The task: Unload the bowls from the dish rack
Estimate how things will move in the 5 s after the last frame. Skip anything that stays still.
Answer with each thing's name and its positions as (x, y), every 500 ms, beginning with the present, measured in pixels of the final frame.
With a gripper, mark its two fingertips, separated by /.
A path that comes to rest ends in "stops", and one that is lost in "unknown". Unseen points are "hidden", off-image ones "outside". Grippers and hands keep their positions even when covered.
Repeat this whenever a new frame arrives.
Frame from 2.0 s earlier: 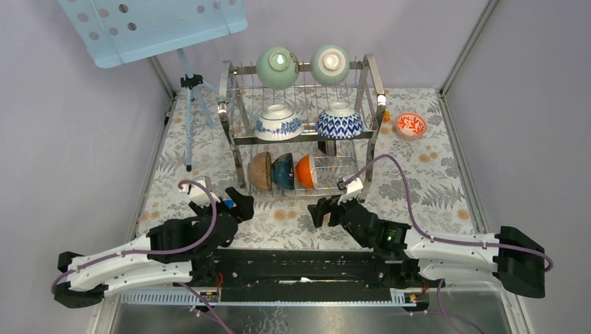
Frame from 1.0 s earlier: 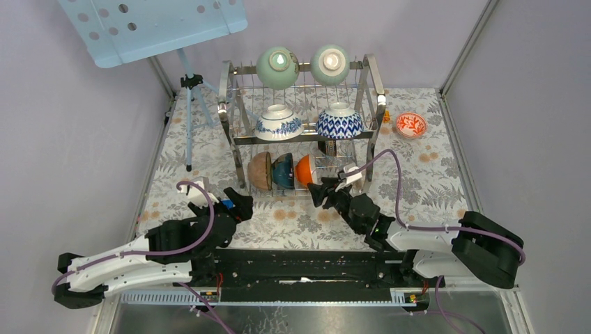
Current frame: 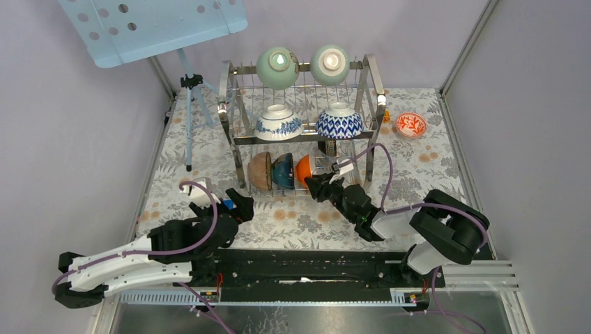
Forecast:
orange bowl with white inside: (305, 172) (305, 171) (305, 171) (307, 171) (309, 172) (309, 172) (312, 173) (313, 174) (313, 176) (318, 187) (318, 208)
robot's right gripper: (305, 177)/(311, 175) (304, 177)/(307, 175) (303, 176)/(306, 175) (307, 175)/(309, 174) (309, 174)/(311, 174) (310, 174)/(312, 173) (310, 175)/(311, 174) (312, 173)/(313, 172) (310, 174)/(311, 173) (316, 194)/(317, 193) (315, 221)/(316, 219)

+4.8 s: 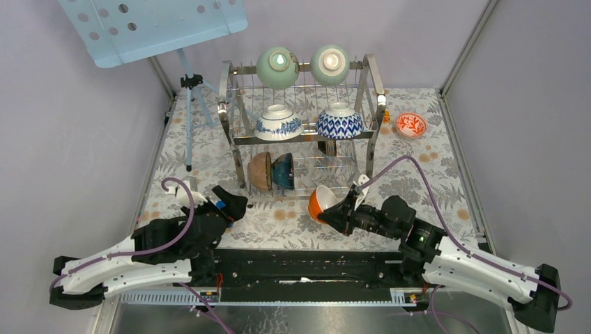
orange bowl with white inside: (323, 204) (305, 213) (297, 227) (304, 247) (307, 250) (305, 251) (304, 252) (302, 253) (300, 254) (299, 247) (295, 232)
robot's left gripper: (224, 209)/(245, 197) (220, 204)/(244, 196) (231, 206)/(259, 208) (257, 218)/(281, 231) (269, 219)/(291, 237) (274, 220)/(295, 237) (286, 232)/(296, 241) (291, 238)/(294, 240) (290, 241)/(290, 241) (288, 235)/(288, 235) (281, 223)/(281, 223)
robot's right gripper: (318, 215)/(318, 213) (295, 228)/(296, 227) (292, 251)/(292, 249) (307, 268)/(307, 267) (312, 269)/(311, 268) (308, 270)/(308, 269) (306, 271)/(305, 270) (305, 272)/(304, 270) (303, 273)/(303, 272) (302, 283)/(297, 262) (284, 286)/(290, 252)

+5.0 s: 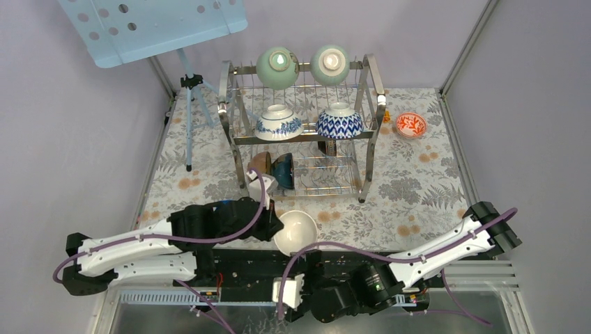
orange bowl with white inside: (295, 232) (288, 222) (285, 223) (283, 225) (282, 225) (282, 224) (283, 236) (293, 204) (305, 163) (333, 114) (415, 57)
robot's left gripper: (282, 224)/(282, 224) (273, 219)/(273, 219) (269, 224)/(269, 224) (267, 226)/(267, 226) (267, 226)/(267, 226) (266, 226)/(266, 226) (258, 225)/(275, 222) (246, 221)/(271, 216) (241, 221)/(266, 214) (246, 220)/(271, 214) (248, 220)/(273, 214)
robot's right gripper: (288, 287)/(290, 254) (255, 258)/(280, 229) (299, 219)/(318, 216) (300, 216)/(315, 215) (298, 221)/(307, 220) (299, 222)/(301, 222) (301, 226)/(301, 226) (313, 233)/(313, 233) (319, 197)/(319, 197) (354, 86)/(354, 86) (455, 57)/(455, 57)

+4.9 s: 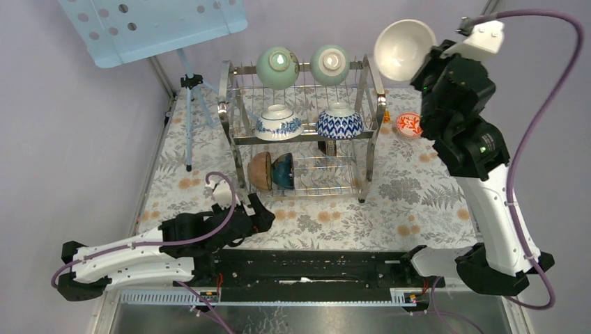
orange bowl with white inside: (404, 50) (447, 85) (430, 122) (425, 117) (420, 112) (417, 112) (414, 117) (412, 121) stops
robot's right gripper: (431, 55)/(431, 55) (468, 102)/(468, 102) (439, 138)/(439, 138) (430, 135)/(430, 135) (428, 125)/(428, 125) (426, 125)/(426, 125) (425, 129)/(425, 129) (423, 133)/(423, 133) (424, 133)/(424, 133) (422, 131)/(424, 134) (421, 128)/(426, 136)

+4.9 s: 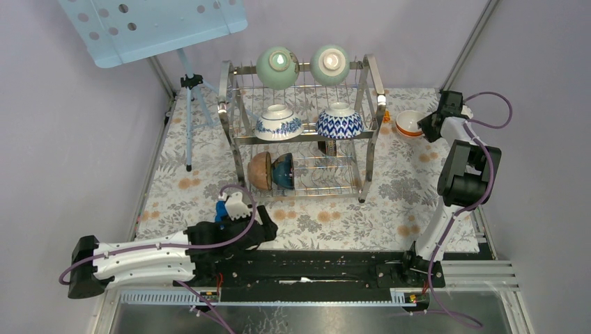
robot's left gripper: (252, 231)/(276, 225) (251, 231)/(275, 225) (251, 231)/(275, 225) (251, 231)/(274, 225) (251, 231)/(274, 225) (250, 232)/(274, 226) (250, 231)/(273, 226) (244, 226)/(268, 221) (236, 220)/(260, 212) (230, 221)/(249, 209) (233, 218)/(257, 209)
robot's right gripper: (421, 128)/(426, 136) (422, 128)/(427, 134) (424, 125)/(428, 131) (425, 127)/(427, 130) (425, 129)/(426, 131) (424, 131)/(425, 132) (419, 116)/(426, 126) (428, 85)/(438, 95) (398, 157)/(408, 162) (364, 191)/(372, 192) (352, 192)/(361, 193)

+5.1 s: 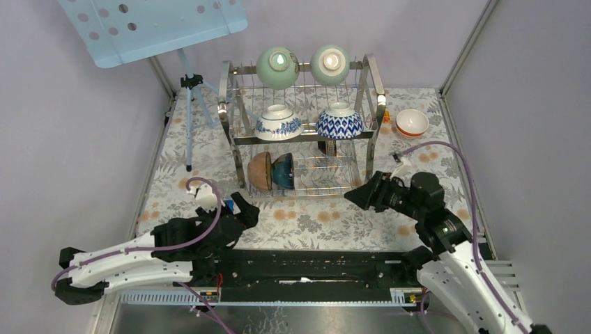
robot's right gripper: (345, 194)/(354, 194) (304, 209)/(314, 206) (289, 189)/(300, 187) (291, 171)/(301, 171) (289, 177)/(296, 173) (287, 181)/(293, 176) (286, 185)/(290, 181) (284, 183)/(288, 179) (282, 180)/(283, 178) stops

